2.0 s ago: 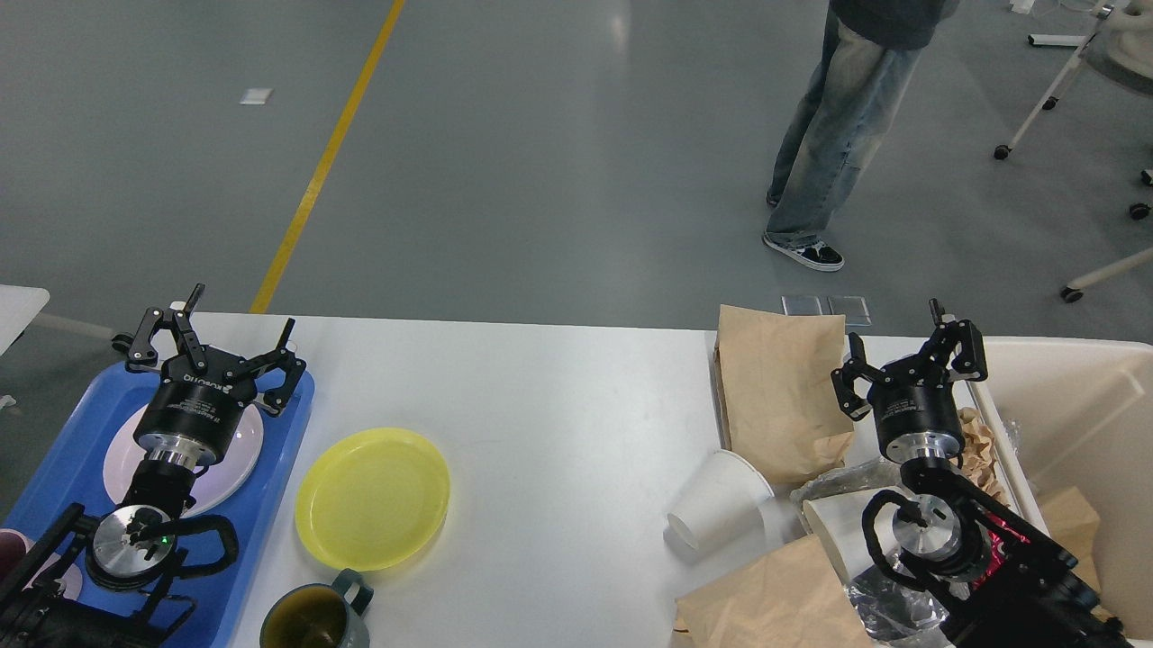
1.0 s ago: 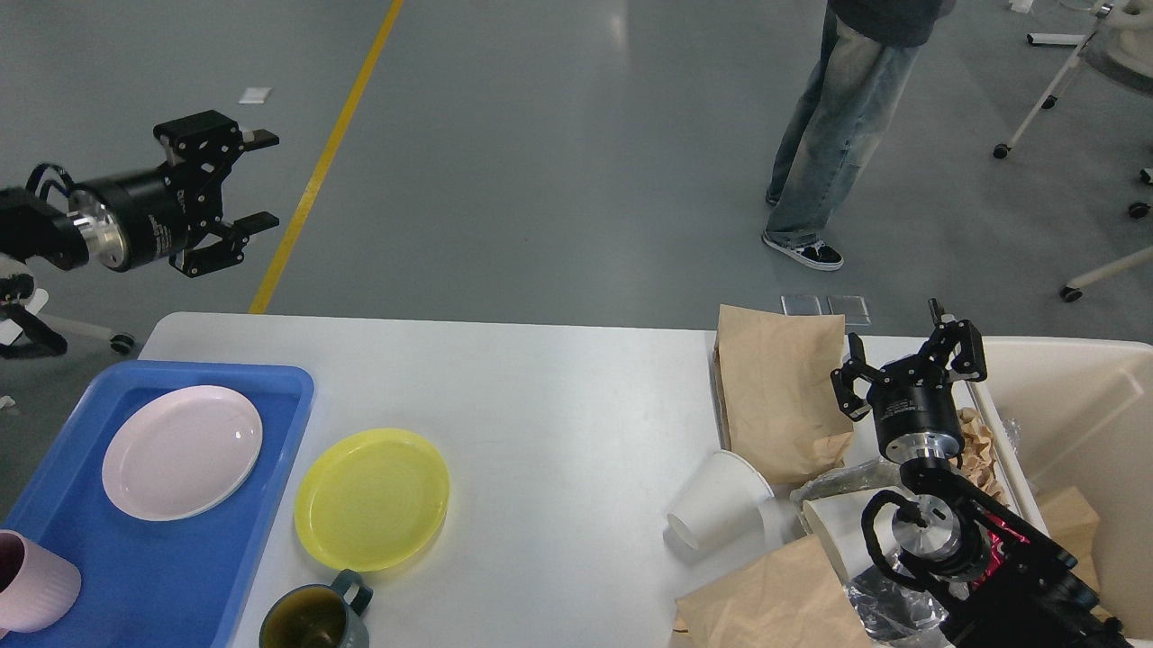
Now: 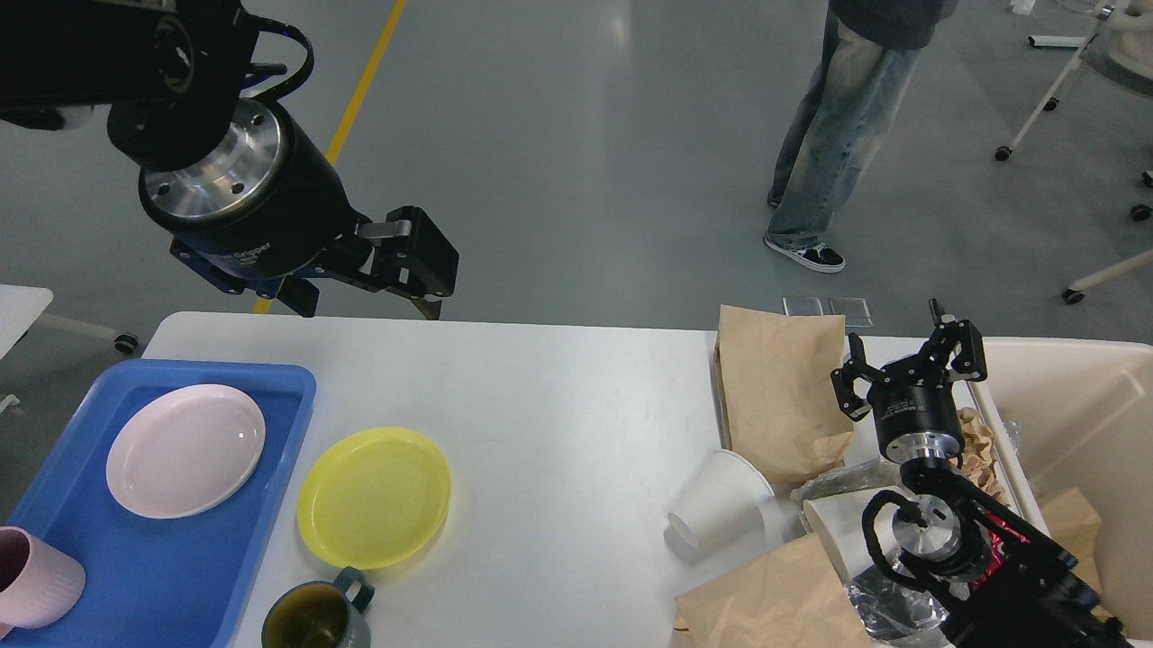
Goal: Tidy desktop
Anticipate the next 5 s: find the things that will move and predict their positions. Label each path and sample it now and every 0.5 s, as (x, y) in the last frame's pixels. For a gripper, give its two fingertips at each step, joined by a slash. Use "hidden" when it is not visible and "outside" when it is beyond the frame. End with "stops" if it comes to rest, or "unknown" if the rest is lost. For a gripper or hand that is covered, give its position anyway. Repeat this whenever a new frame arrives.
dark teal mug: (315, 621) (315, 621) (315, 621) (315, 621) (315, 621) (315, 621) (312, 621) (272, 609) (179, 493) (126, 533) (95, 569)
robot's left gripper: (445, 297)/(336, 295) (400, 360)/(291, 367) (398, 485)/(310, 494) (397, 551)/(316, 559) (383, 625)/(301, 627) (392, 627)/(334, 627) (364, 645)/(364, 645) (323, 612)/(323, 612) (244, 472)/(244, 472) (167, 486)/(167, 486) (131, 556)/(131, 556)

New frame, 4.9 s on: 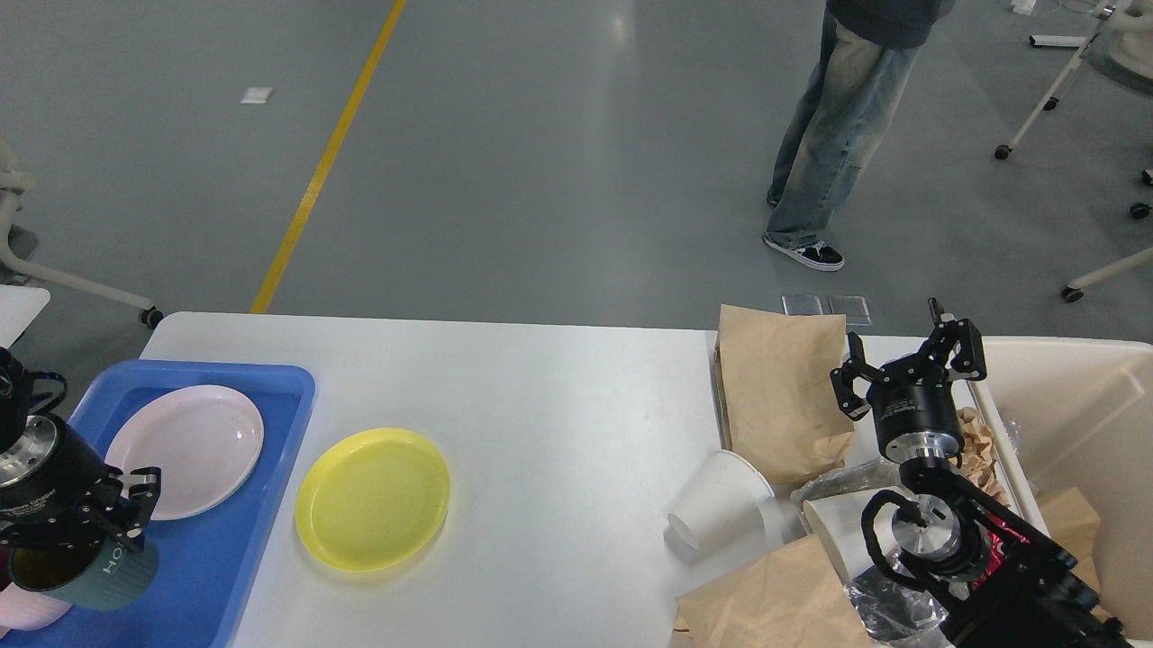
dark teal mug: (86, 563) (121, 585) (148, 585) (157, 581) stops
robot's left gripper: (138, 539)/(138, 539) (173, 566)/(173, 567) (222, 541)/(141, 574) (190, 530)/(98, 559) (290, 370)/(182, 385) (397, 382)/(291, 407) (366, 440)/(280, 479) (342, 486)/(287, 549) (342, 532)/(298, 588) (335, 526)/(306, 567) (328, 554)/(323, 561)

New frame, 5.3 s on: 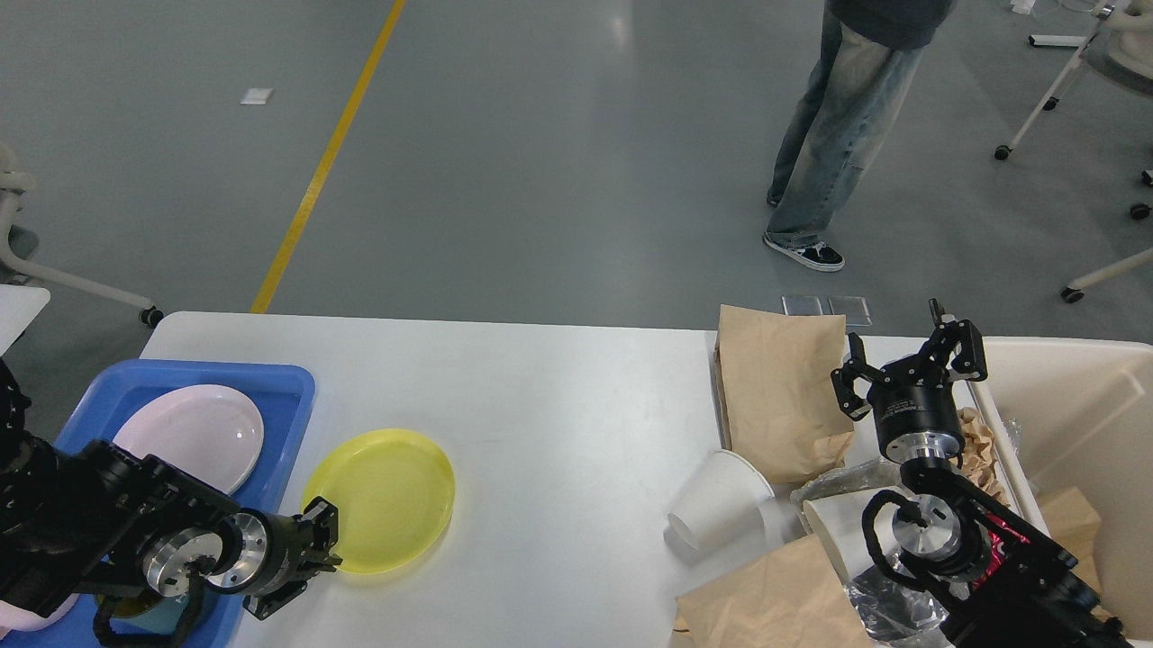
yellow plate: (378, 502) (376, 483) (371, 370) (237, 348) (148, 389) (153, 423) (169, 435) (150, 424) (182, 452) stops
robot's left gripper: (330, 560)/(330, 560) (314, 548)/(314, 548) (289, 418)/(289, 418) (167, 403)/(167, 403) (59, 445)/(59, 445) (85, 476)/(84, 477) (115, 478)/(95, 500) (109, 448)/(59, 505) (125, 445)/(79, 501) (151, 345)/(119, 415) (157, 183)/(210, 252)

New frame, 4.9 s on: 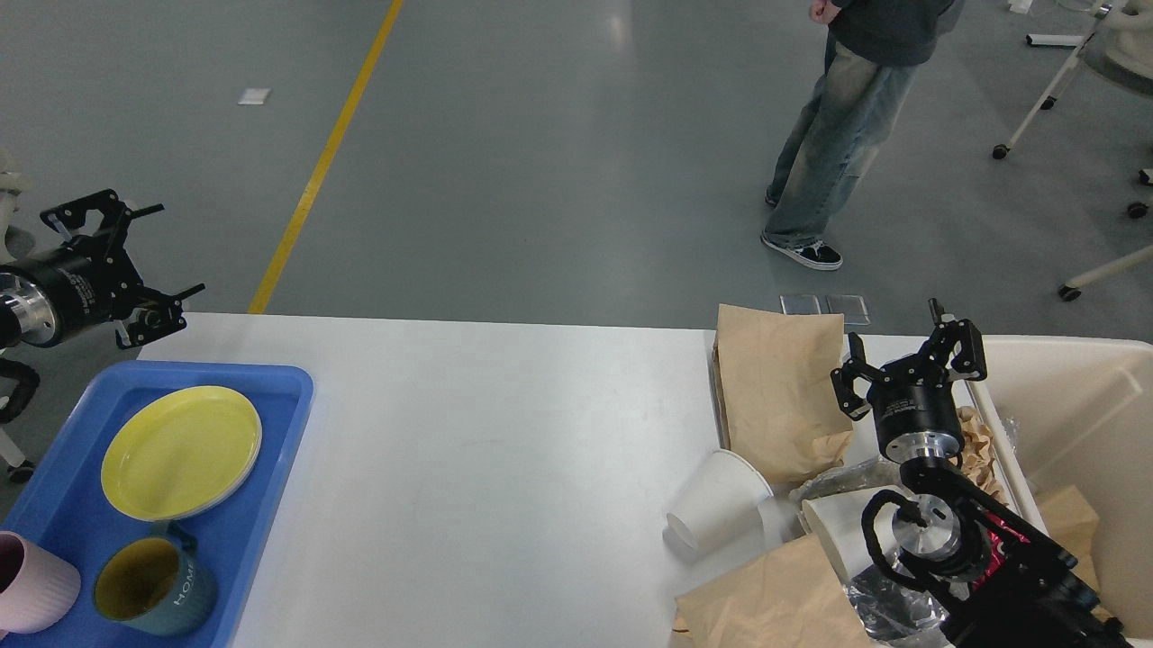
robot's left gripper: (158, 204)/(199, 276) (218, 224)/(290, 269) (237, 307)/(312, 345) (226, 299)/(302, 335) (222, 286)/(301, 318) (217, 303)/(293, 333) (200, 314)/(281, 334) (210, 308)/(289, 334) stops
robot's right gripper: (928, 299)/(856, 330) (928, 299)/(856, 330) (928, 298)/(856, 330) (928, 298)/(856, 330) (928, 298)/(856, 330) (928, 299)/(856, 330) (929, 299)/(857, 330) (929, 298)/(856, 330) (928, 299)/(856, 330) (923, 292)/(852, 324) (1005, 259)/(921, 284)

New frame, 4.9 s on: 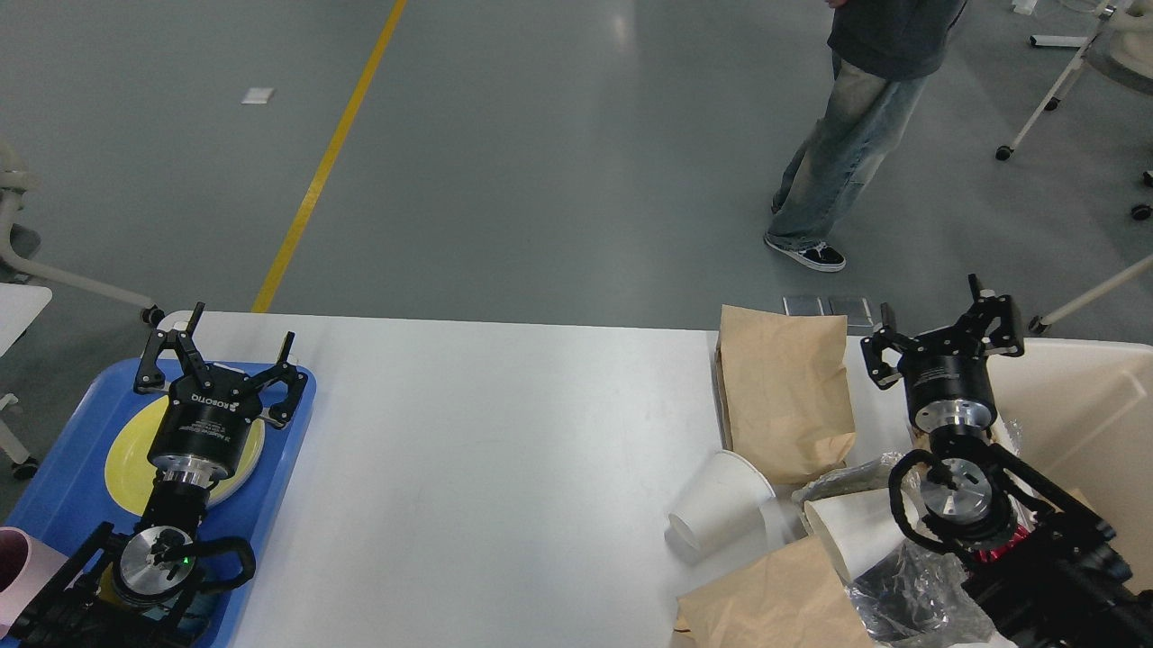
robot's right gripper: (958, 276)/(880, 304) (974, 274)/(896, 303) (909, 311)/(844, 350) (870, 294)/(810, 337) (854, 262)/(800, 313) (827, 212)/(828, 280) (697, 283)/(759, 324) (732, 335)/(833, 338) (804, 371)/(910, 399) (791, 454)/(892, 484) (736, 523)/(818, 566)

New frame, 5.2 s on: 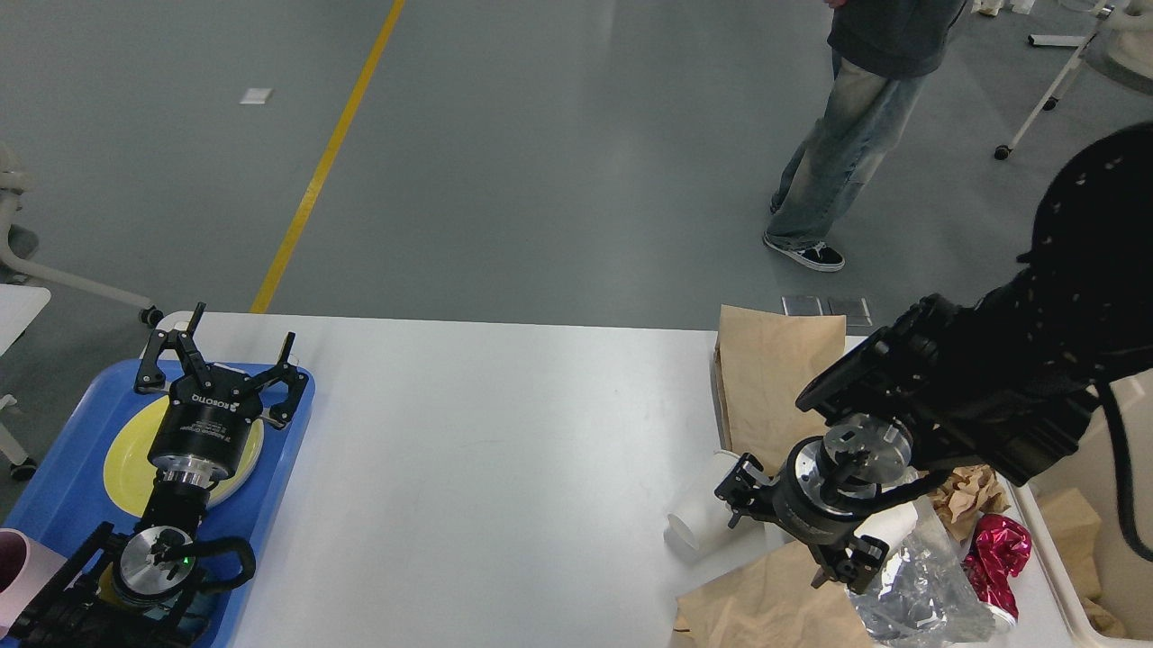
brown paper bag: (775, 608) (769, 633) hidden hidden (822, 572) (973, 489) (1108, 439) (1131, 523) (1114, 575) (1117, 585) (1117, 585)
robot's right gripper: (736, 523)/(812, 575) (745, 618)/(786, 646) outside outside (800, 530)/(800, 530) (926, 373)/(926, 373) (1142, 377)/(1142, 377) outside (1109, 505)/outside (1109, 480)/outside (1045, 353)/(1122, 393)

